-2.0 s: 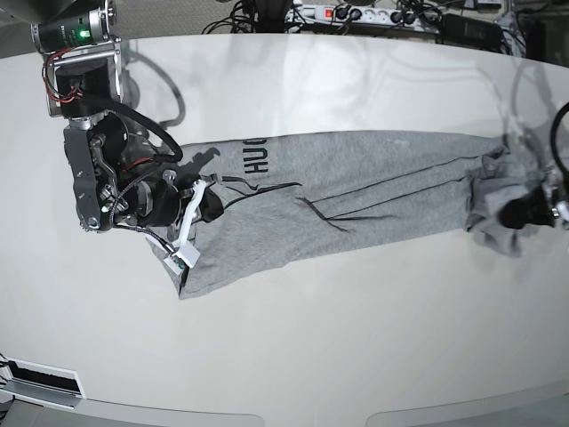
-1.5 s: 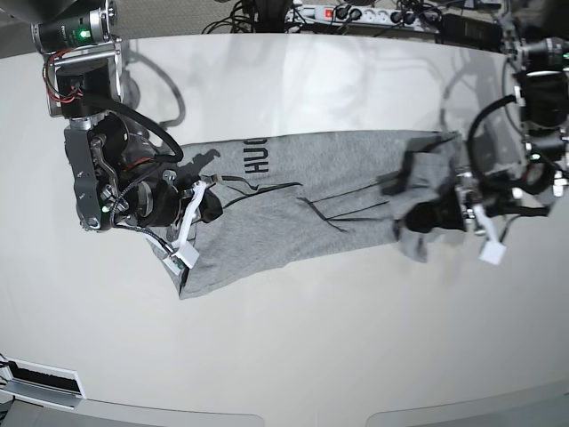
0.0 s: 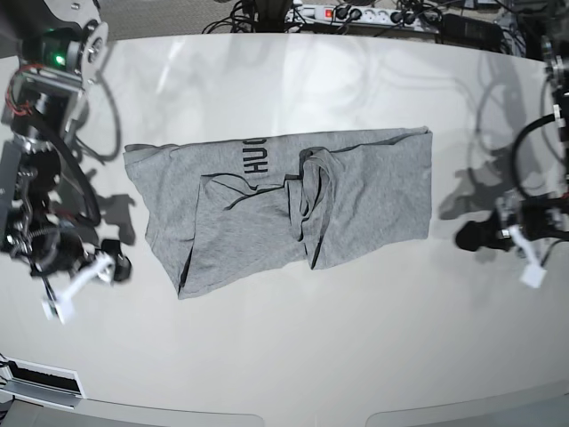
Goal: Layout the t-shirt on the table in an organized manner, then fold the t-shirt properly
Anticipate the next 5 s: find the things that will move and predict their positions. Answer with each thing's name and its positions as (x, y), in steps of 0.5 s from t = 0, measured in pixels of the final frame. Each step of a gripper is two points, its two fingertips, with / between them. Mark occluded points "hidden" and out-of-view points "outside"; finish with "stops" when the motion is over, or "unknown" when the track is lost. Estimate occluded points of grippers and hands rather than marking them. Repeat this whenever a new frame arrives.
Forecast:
grey printed t-shirt: (276, 201) (267, 201) (258, 201) (262, 200) (286, 196) (310, 193) (323, 185) stops
robot's left gripper: (463, 235)/(463, 235) (501, 241)/(501, 241) (500, 240)/(500, 240) (500, 240)/(500, 240) (501, 245)/(501, 245) (501, 245)/(501, 245) (500, 236)/(499, 236) (401, 212)/(401, 212) (340, 121)/(339, 120) (331, 104)/(331, 104) (359, 121)/(359, 121)
robot's right gripper: (136, 276)/(104, 275) (160, 234)/(137, 220) (222, 213)/(207, 210) (161, 260)/(157, 262) (269, 266)/(265, 269) (409, 188)/(380, 234) (400, 232)/(379, 268) (340, 269)/(340, 270) (311, 279)/(311, 279) (303, 254)/(303, 255) (282, 231)/(281, 232)

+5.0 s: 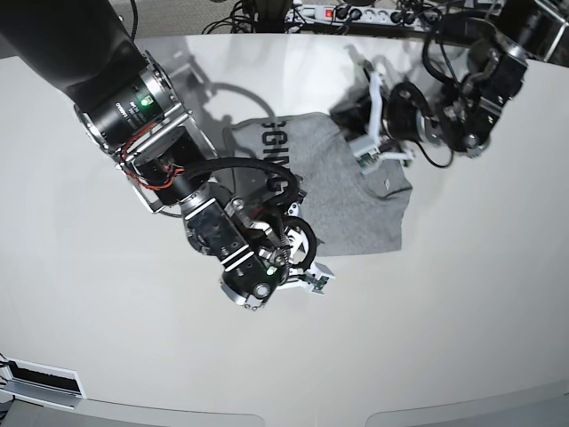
grey printed t-shirt: (324, 185) (328, 184) (333, 183) (338, 181) stops
robot's left gripper: (359, 121)/(359, 121) (413, 190)/(413, 190) (456, 271)/(455, 271) (470, 275)/(470, 275) (462, 250)/(462, 250) (489, 199)/(488, 199) (499, 116)/(498, 115) outside outside outside (397, 2)/(397, 2)
robot's right gripper: (282, 231)/(281, 232) (291, 186)/(290, 187) (242, 218)/(242, 218) (263, 150)/(262, 150) (269, 162)/(268, 162) (224, 173)/(223, 174) (145, 104)/(144, 105) outside outside outside (195, 4)/(194, 4)

